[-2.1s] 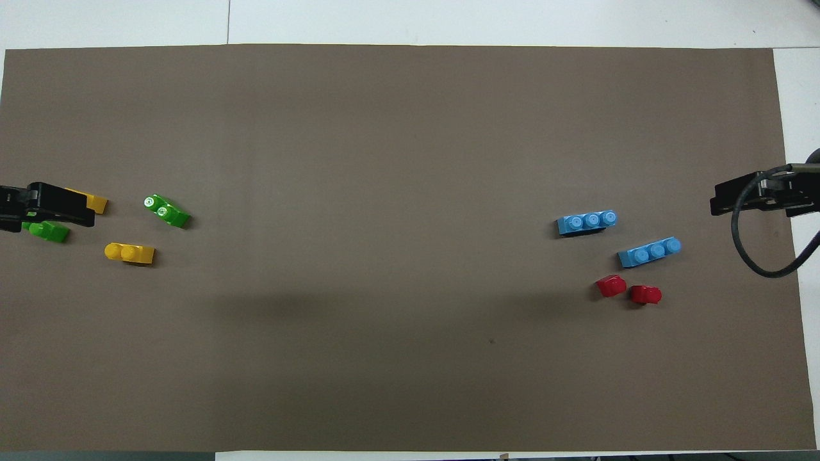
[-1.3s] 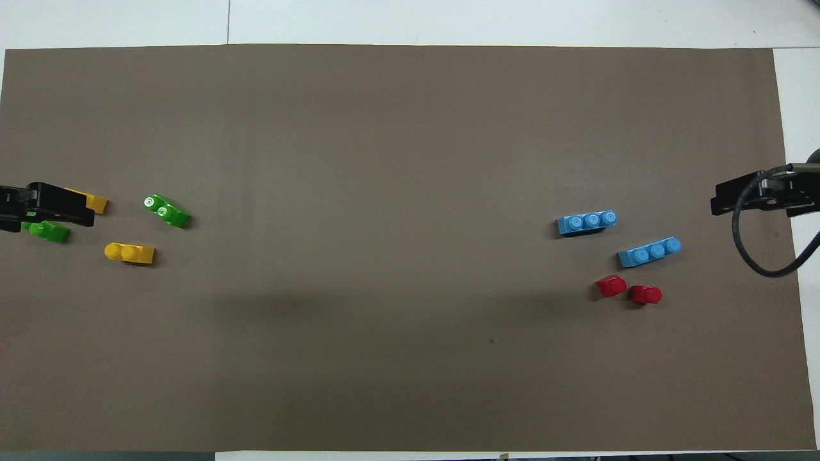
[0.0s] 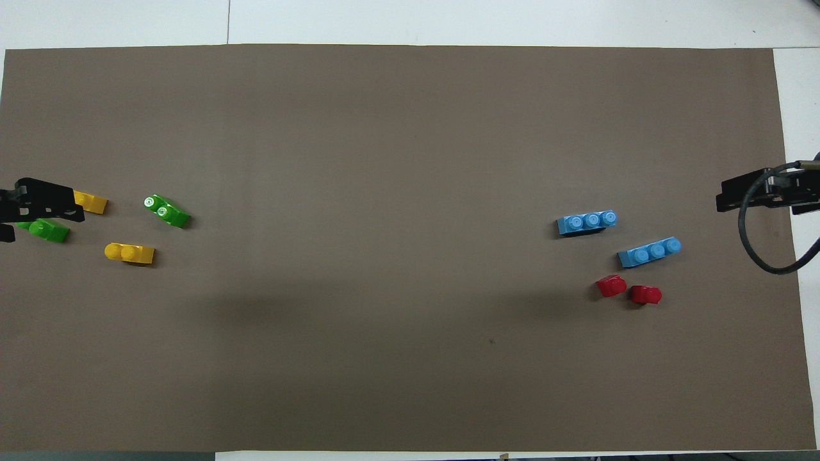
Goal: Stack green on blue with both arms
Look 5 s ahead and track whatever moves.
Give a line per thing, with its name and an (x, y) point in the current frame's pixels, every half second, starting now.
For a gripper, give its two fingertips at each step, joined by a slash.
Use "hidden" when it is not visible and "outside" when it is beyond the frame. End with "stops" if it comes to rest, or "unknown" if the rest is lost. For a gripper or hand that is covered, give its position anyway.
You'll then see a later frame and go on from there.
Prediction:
robot's left gripper: (74, 213)/(8, 232) (89, 205)/(33, 239) (118, 187)/(76, 226) (131, 172)/(99, 212) (143, 165)/(118, 206) (158, 169)/(133, 208) (165, 175)/(141, 213) (173, 182)/(148, 219) (174, 181)/(149, 218) (173, 179)/(149, 216) (168, 192)/(158, 206)
robot's right gripper: (794, 205)/(723, 203) (767, 202)/(705, 174) (704, 213)/(667, 166) (669, 217)/(645, 167) (652, 218)/(635, 169) (639, 225)/(626, 177) (632, 226)/(620, 178) (626, 225)/(612, 179) (619, 230)/(606, 187) (613, 235)/(600, 192) (604, 234)/(595, 201)

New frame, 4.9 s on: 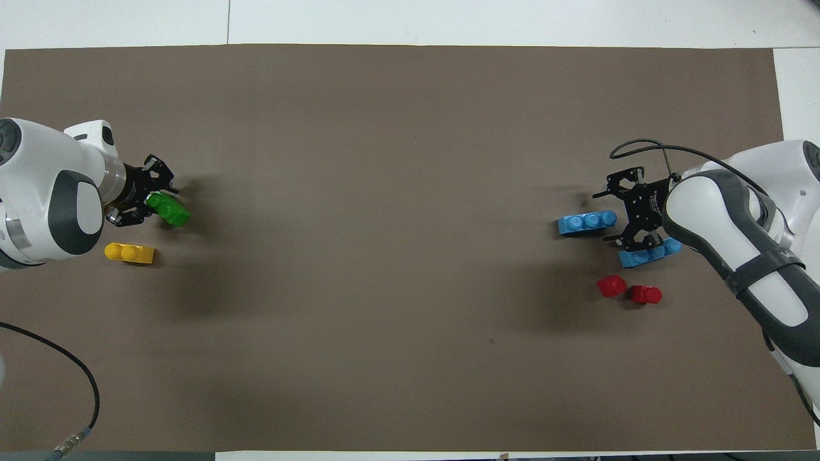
green toy brick: (168, 209) (168, 206) (153, 200) (142, 198) (148, 197) (229, 205) (278, 221) (314, 238) (337, 253) (353, 265) (355, 271)
blue toy brick: (587, 223) (585, 221) (569, 215) (523, 220) (468, 233) (395, 259) (383, 268) (381, 272) (375, 273) (368, 275) (368, 275)
robot's left gripper: (170, 188)/(156, 209) (167, 192)/(158, 205) (158, 184)/(149, 198) (140, 184)/(130, 200) (155, 186)/(150, 205) (222, 195)/(220, 215) (270, 212)/(269, 231) (311, 235)/(312, 254) (328, 243)/(330, 261) (343, 256)/(345, 273) (340, 261)/(342, 279)
robot's right gripper: (606, 237)/(596, 198) (597, 225)/(594, 210) (595, 219)/(591, 203) (538, 225)/(533, 208) (456, 246)/(453, 228) (406, 266)/(405, 249) (402, 274)/(401, 257) (394, 278)/(394, 261) (392, 278)/(392, 261) (382, 282)/(382, 265) (382, 282)/(382, 266)

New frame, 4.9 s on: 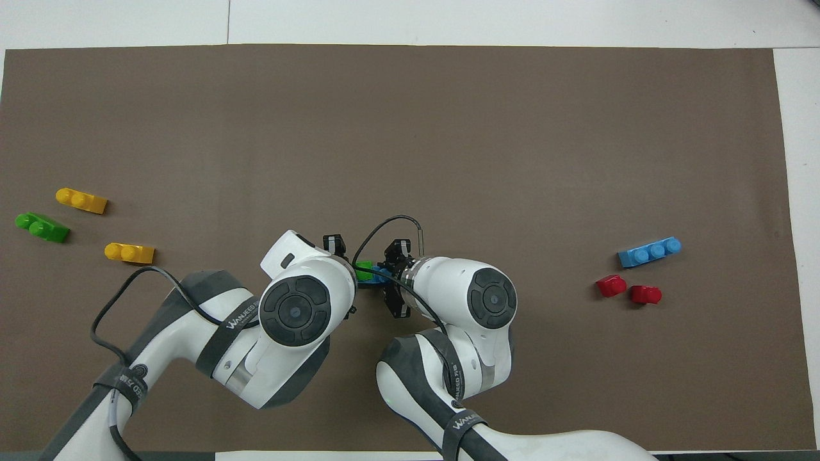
robot's left gripper: (341, 260)/(343, 277) (340, 262)/(342, 279) (345, 266)/(346, 283) (345, 266)/(346, 283) (345, 265)/(346, 282) (332, 245)/(335, 291) (287, 215)/(289, 263) (247, 190)/(245, 239) (216, 195)/(194, 241) (185, 199)/(137, 229) (153, 194)/(95, 207)
robot's right gripper: (382, 282)/(382, 266) (382, 282)/(382, 266) (382, 282)/(382, 266) (382, 282)/(382, 266) (382, 282)/(382, 266) (387, 286)/(387, 261) (408, 284)/(407, 248) (458, 261)/(450, 219) (495, 261)/(483, 217) (532, 255)/(515, 213) (634, 232)/(592, 193)

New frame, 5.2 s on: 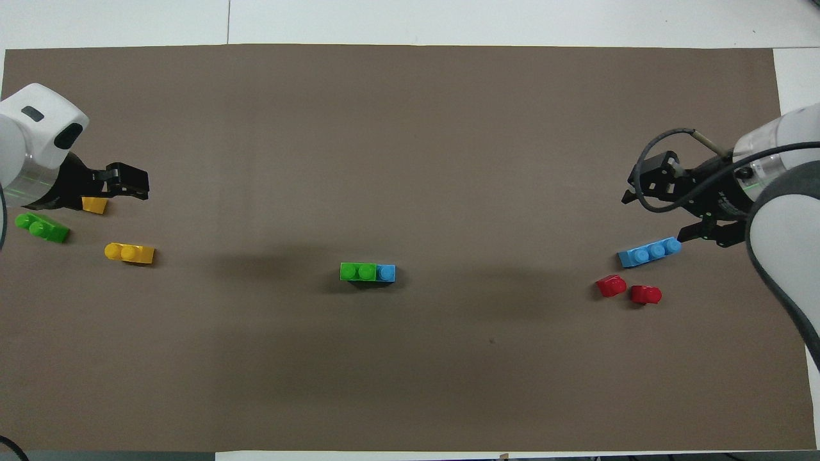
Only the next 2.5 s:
robot's left gripper: (141, 192)/(80, 202) (116, 197)/(48, 203) (107, 198)/(37, 203) (114, 198)/(46, 203) stops
robot's right gripper: (675, 233)/(625, 198) (730, 241)/(668, 215) (763, 225)/(695, 225) (769, 214)/(700, 215) (778, 211)/(708, 211) (778, 207)/(708, 210)

